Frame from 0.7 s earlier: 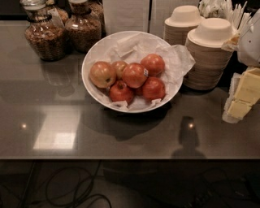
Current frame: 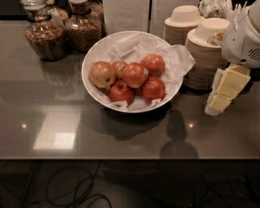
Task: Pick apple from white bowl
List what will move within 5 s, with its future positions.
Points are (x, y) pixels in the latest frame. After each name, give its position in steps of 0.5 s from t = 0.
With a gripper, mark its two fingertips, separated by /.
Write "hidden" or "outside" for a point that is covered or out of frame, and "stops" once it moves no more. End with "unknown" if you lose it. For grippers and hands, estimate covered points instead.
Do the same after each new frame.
red apple with sticker: (135, 75) (135, 75) (135, 75) (135, 75) (135, 75) (135, 75) (135, 75) (135, 75) (135, 75) (135, 73) (134, 69)
robot gripper with yellow fingers: (211, 113)/(209, 41) (202, 111)/(205, 42) (180, 107)/(186, 45) (155, 102)/(164, 49) (145, 99)/(153, 50) (137, 96)/(145, 51) (131, 94)/(139, 51) (127, 93)/(134, 54) (127, 92)/(134, 59) (127, 90)/(134, 62) (127, 85)/(133, 58)

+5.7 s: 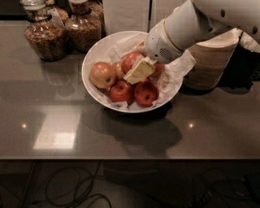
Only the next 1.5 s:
red apple with sticker: (134, 64) (142, 51) (143, 48) (141, 49)
robot gripper with yellow fingers: (127, 79)/(133, 52) (135, 69)/(140, 40) (136, 67)/(141, 36) (134, 68)/(139, 36)

